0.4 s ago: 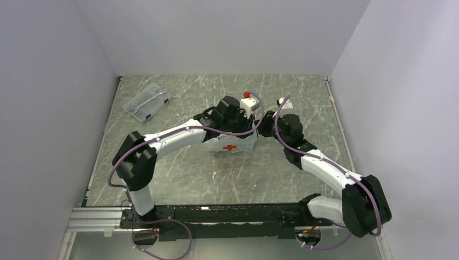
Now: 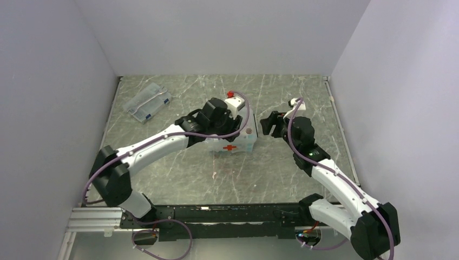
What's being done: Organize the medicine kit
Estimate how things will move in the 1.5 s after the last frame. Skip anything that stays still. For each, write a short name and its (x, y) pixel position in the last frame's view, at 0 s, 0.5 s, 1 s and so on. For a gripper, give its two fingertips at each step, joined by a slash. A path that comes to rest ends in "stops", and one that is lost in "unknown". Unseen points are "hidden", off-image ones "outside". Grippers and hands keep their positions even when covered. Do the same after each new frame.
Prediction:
robot's left gripper: (230, 128)/(239, 134) (198, 126)/(218, 136) (166, 141)/(188, 146) (149, 151)/(171, 153)
robot's right gripper: (262, 120)/(275, 119) (273, 128)/(293, 129) (283, 137)/(303, 144) (289, 139)/(309, 149)

